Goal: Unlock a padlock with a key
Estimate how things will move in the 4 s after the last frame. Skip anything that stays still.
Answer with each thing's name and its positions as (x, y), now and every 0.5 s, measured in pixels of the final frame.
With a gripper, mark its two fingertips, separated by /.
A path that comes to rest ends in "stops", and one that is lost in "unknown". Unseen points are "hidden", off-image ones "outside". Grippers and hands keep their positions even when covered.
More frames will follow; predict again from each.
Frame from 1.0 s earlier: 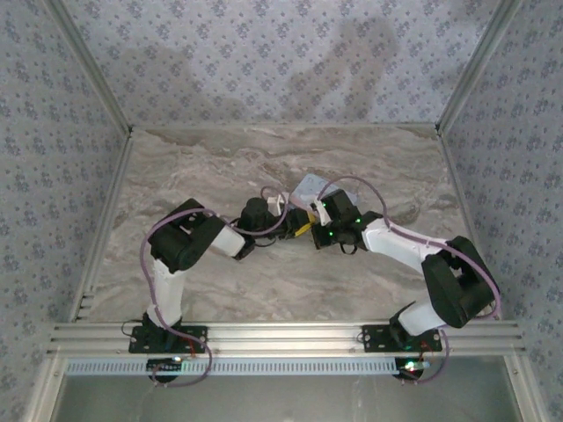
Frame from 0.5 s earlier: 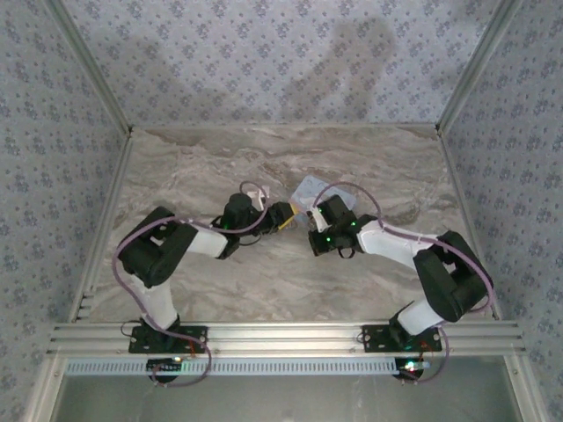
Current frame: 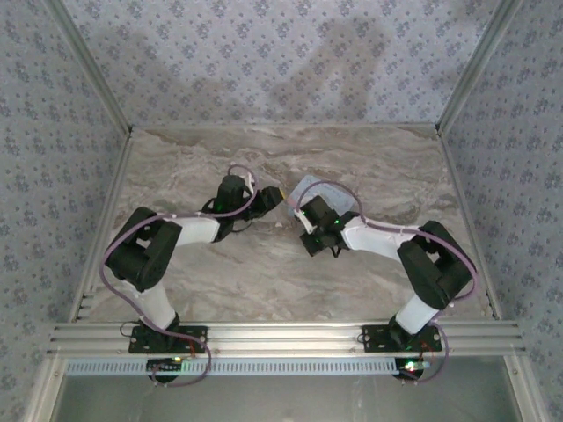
robot's left gripper: (277, 199)/(284, 193) (280, 186)/(288, 181) (287, 191)/(291, 188) (269, 194)/(278, 189) (251, 198)/(265, 194) (235, 213)/(260, 207) (229, 213)/(255, 208) (189, 199)/(220, 193) (146, 219)/(176, 211)
robot's right gripper: (311, 240)/(311, 240) (301, 232)/(301, 232) (295, 227)/(295, 226) (295, 232)/(296, 232) (337, 224)/(337, 224) (376, 241)/(377, 241) (371, 244)/(382, 248) (380, 198)/(412, 209) (392, 201)/(423, 209)

